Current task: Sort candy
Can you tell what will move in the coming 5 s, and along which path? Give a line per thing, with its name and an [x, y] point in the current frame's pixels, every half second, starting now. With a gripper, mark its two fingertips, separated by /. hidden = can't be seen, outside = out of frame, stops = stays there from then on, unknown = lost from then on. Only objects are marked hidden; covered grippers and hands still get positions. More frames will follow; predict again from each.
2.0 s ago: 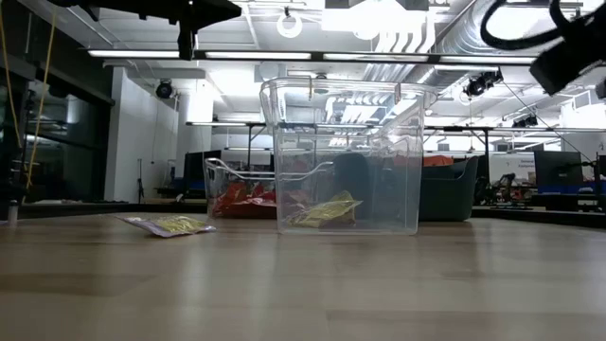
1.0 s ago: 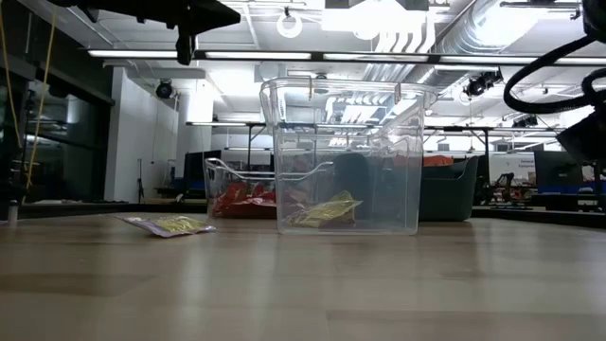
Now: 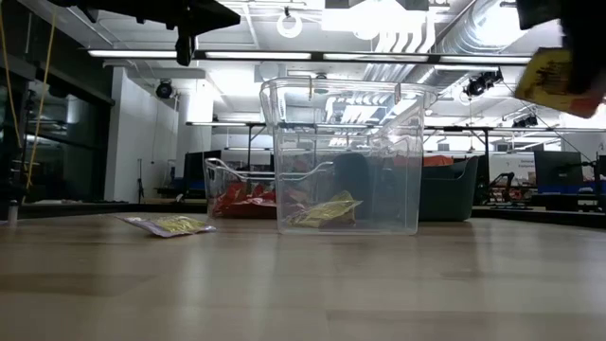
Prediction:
yellow candy packet: [561, 83] hidden hidden [334, 53] [334, 153] [328, 212] stops
robot's left gripper: [240, 21]/[240, 21] [240, 22]/[240, 22] outside outside [240, 1]/[240, 1] [240, 4]/[240, 4] [239, 8]/[239, 8] [240, 7]/[240, 7] [239, 7]/[239, 7] [239, 10]/[240, 10] [231, 12]/outside
robot's right gripper: [577, 95]/[577, 95] outside outside [344, 33]/[344, 33] [342, 133]/[344, 135] [337, 84]/[340, 96] outside outside/[387, 22] outside outside outside

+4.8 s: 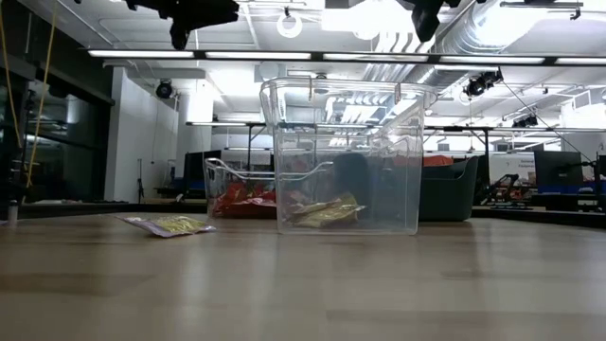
yellow candy packet: [168, 225] [168, 225] [168, 225] [170, 225] [172, 190] [162, 92] hidden hidden [318, 58] [352, 190] [360, 215]
robot's left gripper: [238, 16]/[238, 10] [194, 31]/[182, 1] [161, 157]/[134, 155] [179, 213]/[156, 219] [156, 226]/[154, 226] [196, 58]/[196, 58] outside outside [336, 40]/[336, 40] [337, 105]/[340, 102] outside
robot's right gripper: outside outside [387, 7]/[387, 7] [388, 9]/[388, 9] [388, 9]/[388, 9] [388, 10]/[388, 10] outside outside outside outside outside

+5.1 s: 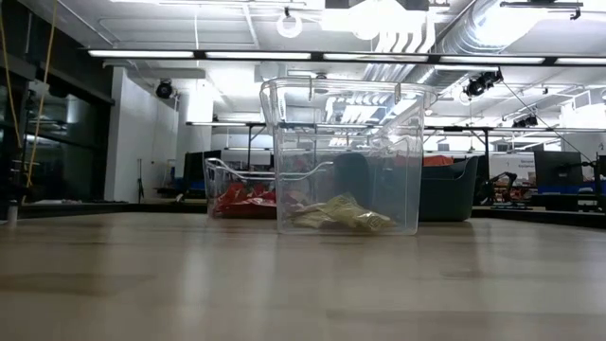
robot's left gripper: outside outside outside outside [240, 0]/[240, 0] [240, 1]/[240, 1] [240, 2]/[240, 2] [240, 5]/[240, 5] [240, 7]/[240, 7] [240, 9]/[240, 9] outside

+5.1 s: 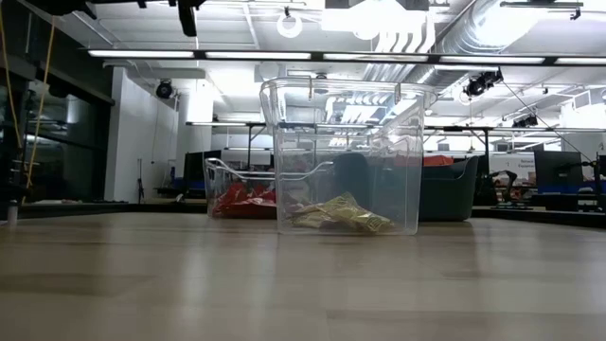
robot's right gripper: outside outside [396, 65]/[396, 65] [397, 124]/[407, 128] [394, 89]/[407, 111] [596, 51]/outside outside outside outside outside outside

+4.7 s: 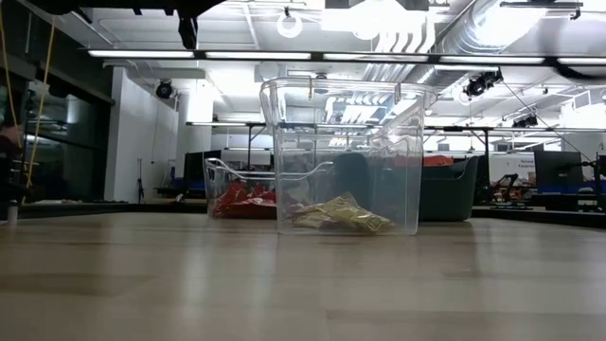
robot's left gripper: outside outside outside outside outside outside [198, 18]/[195, 10] [64, 127]/[33, 105] outside outside [218, 1]/[218, 1]
robot's right gripper: outside outside outside outside [337, 38]/[337, 39] [328, 46]/[336, 64] [374, 11]/[381, 31] [418, 20]/[426, 38] [423, 25]/[431, 41] [422, 27]/[431, 41] [414, 21]/[422, 37]

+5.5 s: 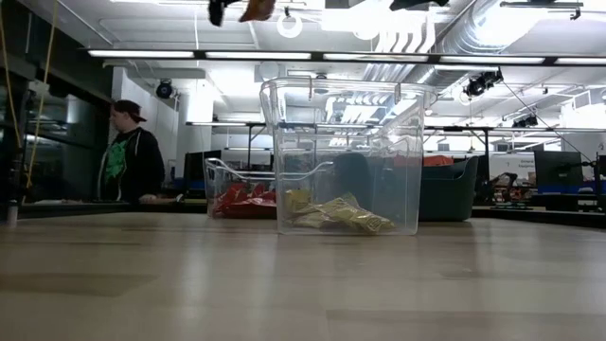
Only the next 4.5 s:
yellow candy packet: [259, 5] [283, 8] [304, 24] [315, 90] [326, 157] [335, 210] stops
robot's left gripper: outside outside [321, 1]/outside [292, 25]/[296, 11] [235, 13]/[235, 11] [184, 41]/[184, 41] [185, 48]/[185, 48] [186, 55]/[186, 55] [186, 47]/[186, 47] [189, 69]/[189, 69]
robot's right gripper: outside/[393, 10] outside/[392, 9] outside/[391, 7] outside/[401, 18] [413, 8]/[414, 20] [417, 3]/[418, 4] [447, 26]/[447, 26] [458, 53]/[458, 53] [462, 95]/[462, 95] [468, 124]/[468, 124]

